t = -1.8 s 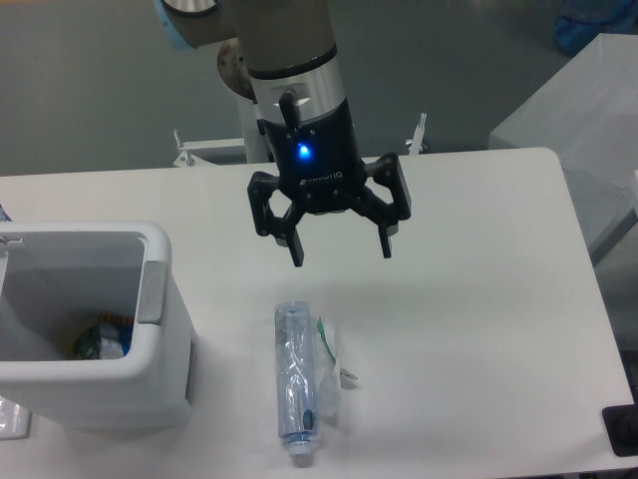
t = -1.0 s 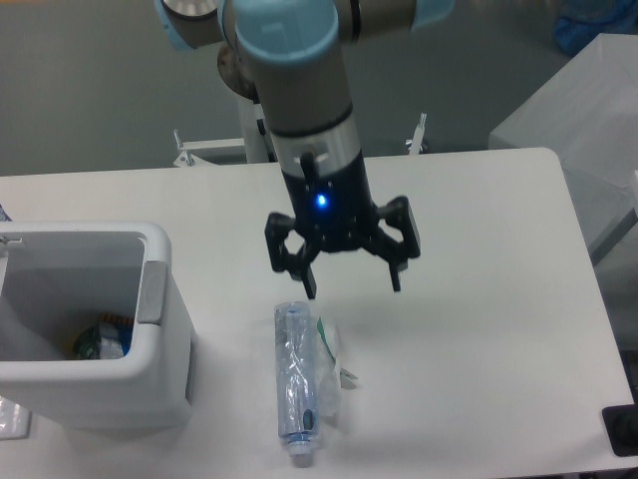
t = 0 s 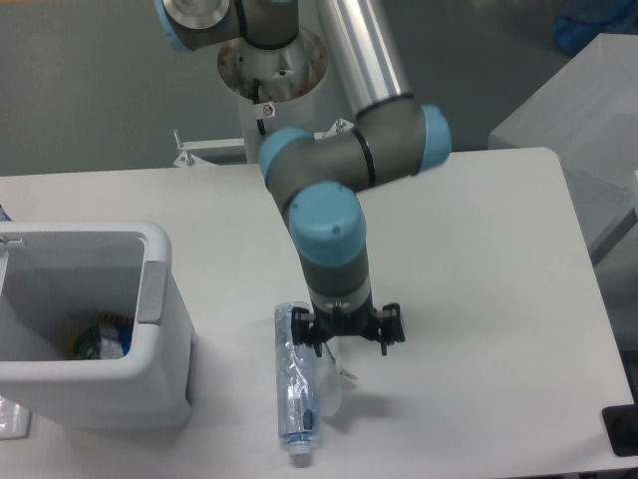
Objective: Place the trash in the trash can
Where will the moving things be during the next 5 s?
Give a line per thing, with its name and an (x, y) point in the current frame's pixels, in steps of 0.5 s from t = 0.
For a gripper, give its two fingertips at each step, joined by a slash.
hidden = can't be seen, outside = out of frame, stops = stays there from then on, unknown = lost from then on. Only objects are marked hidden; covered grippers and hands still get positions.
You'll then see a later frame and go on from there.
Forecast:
clear plastic bottle: (296, 380) (296, 380) (296, 380) (295, 380) (283, 389) (280, 391) stops
white plastic wrapper: (331, 369) (331, 369) (331, 369) (336, 378) (335, 398) (330, 402) (227, 354) (102, 303) (23, 287) (91, 328) hidden
gripper: (384, 349)/(324, 350) (381, 366)/(324, 366) (372, 370)/(333, 370) (356, 372)/(346, 372) (360, 377)/(353, 377) (373, 392)/(364, 392) (332, 330)/(322, 330) (146, 287)/(134, 284) (50, 284)/(39, 278) (77, 287)/(10, 250) (105, 285)/(26, 254)

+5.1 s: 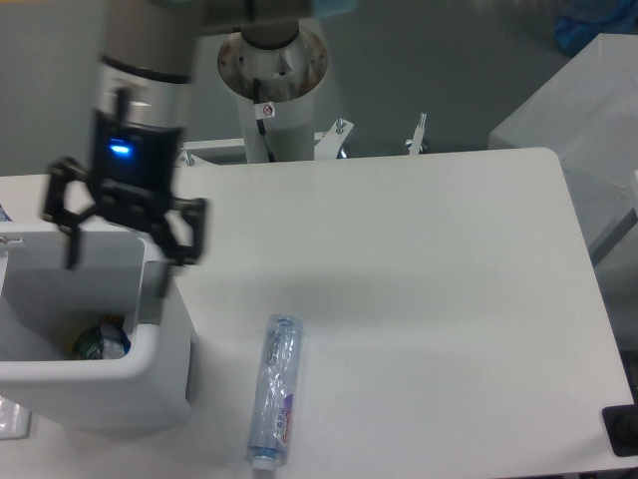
clear plastic bottle: (275, 392) (275, 392) (275, 392) (275, 392) (275, 392) (275, 392) (275, 392) (275, 392) (275, 392) (276, 392) (290, 392)
gripper: (158, 289)/(73, 265) (300, 365)/(222, 365) (350, 434)/(282, 443) (347, 466)/(284, 473) (310, 477)/(249, 477) outside outside outside outside outside outside

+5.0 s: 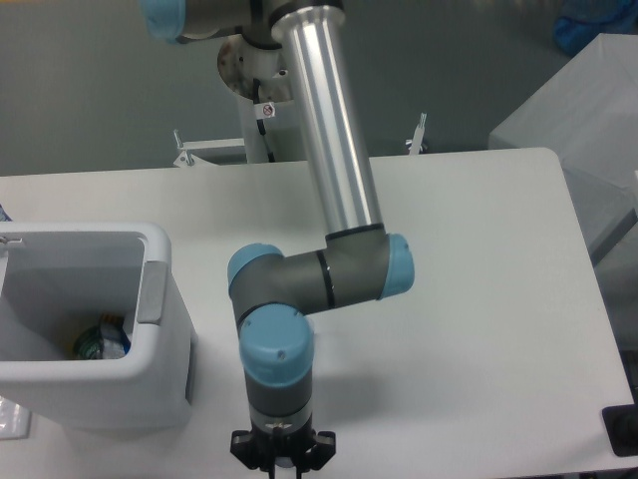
clear plastic bottle: (290, 392) (301, 400) (301, 400) (305, 405) (309, 425) (290, 427) (270, 399) (217, 338) (141, 250) (77, 238) (99, 288)
gripper: outside (314, 474)/(294, 474) (312, 473)/(295, 473) (313, 466)/(298, 466) (321, 444)/(303, 444) (302, 435)/(283, 434) (301, 386)/(279, 386) (244, 286)/(218, 284) (148, 169)/(120, 163) (75, 181)/(49, 173) (87, 228)/(30, 208)

